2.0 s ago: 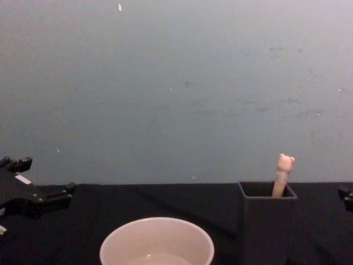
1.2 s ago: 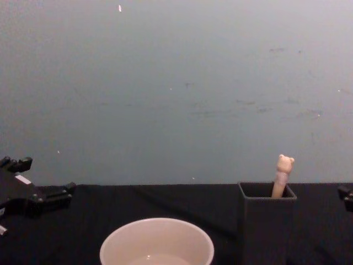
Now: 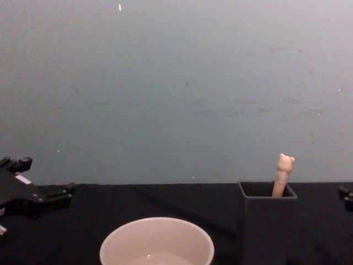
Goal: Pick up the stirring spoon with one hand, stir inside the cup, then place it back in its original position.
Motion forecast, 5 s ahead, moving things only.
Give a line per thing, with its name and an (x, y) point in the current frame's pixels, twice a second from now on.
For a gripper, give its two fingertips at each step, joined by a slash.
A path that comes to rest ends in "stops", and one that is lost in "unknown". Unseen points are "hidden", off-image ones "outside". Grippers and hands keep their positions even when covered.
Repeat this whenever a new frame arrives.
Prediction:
metal spoon with beige bear handle: (274, 209) (274, 209) (274, 209) (274, 209) (274, 209) (274, 209) (274, 209) (273, 200) (272, 185) (271, 170) (267, 118)
robot's right gripper: (345, 192)/outside (345, 192)/outside (336, 178)/outside (299, 182)/(332, 171) (264, 174)/(298, 164) (258, 171)/(291, 160) (261, 169)/(288, 161) (271, 167)/(281, 164) (273, 165)/(280, 163) (273, 119)/(280, 116) (281, 55)/(289, 54)

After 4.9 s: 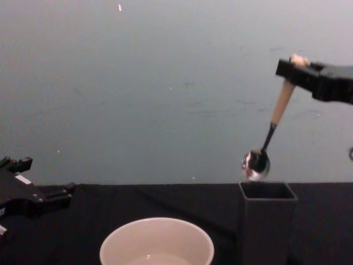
metal spoon with beige bear handle: (275, 120) (233, 112) (191, 149) (173, 192) (166, 211) (168, 218) (188, 219) (166, 235) (151, 220) (167, 211) (184, 226)
robot's right gripper: (283, 65)/(291, 64) (243, 52)/(251, 50) (187, 96)/(195, 92) (168, 147)/(176, 140) (160, 166)/(168, 158) (159, 176)/(167, 167) (180, 177)/(187, 168) (167, 190)/(175, 179) (143, 176)/(152, 167) (160, 168)/(168, 160) (177, 182)/(185, 173)

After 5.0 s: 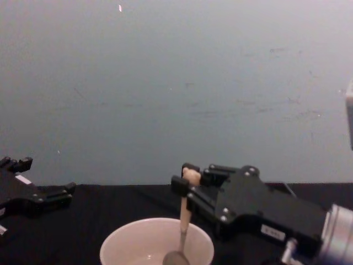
metal spoon with beige bear handle: (184, 226) (157, 240) (157, 215) (167, 213) (161, 217) (155, 221) (153, 222) (166, 213) (185, 215) (168, 230) (154, 216)
robot's right gripper: (177, 182)/(185, 173) (148, 194)/(157, 184) (149, 172)/(158, 164) (160, 169)/(168, 162) (178, 175)/(186, 168) (160, 194)/(168, 184) (146, 173)/(155, 165) (161, 166)/(170, 159) (181, 169)/(189, 161) (165, 187)/(174, 178) (141, 169)/(150, 161)

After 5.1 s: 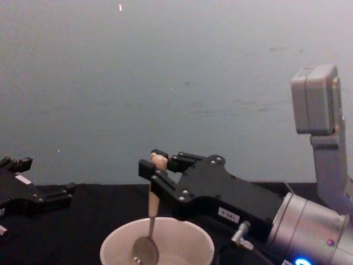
metal spoon with beige bear handle: (152, 211) (171, 211) (175, 182) (216, 109) (245, 117) (273, 125) (275, 152) (273, 183) (273, 193) (273, 203) (273, 206)
robot's right gripper: (145, 166)/(154, 158) (163, 166)/(172, 159) (170, 135)/(179, 129) (216, 57)/(225, 52) (267, 54)/(276, 49) (273, 74)/(281, 70) (274, 102)/(281, 99) (269, 135)/(277, 132) (267, 151)/(275, 148) (268, 160)/(276, 158) (267, 163)/(276, 160)

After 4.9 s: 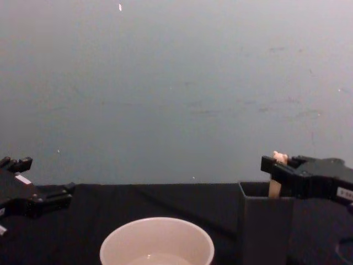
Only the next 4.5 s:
robot's right gripper: (267, 163)/(276, 160) (261, 163)/(279, 157) (253, 166)/(287, 155) (272, 104)/(311, 98) (307, 156)/(349, 149) (296, 195)/(336, 185) stops

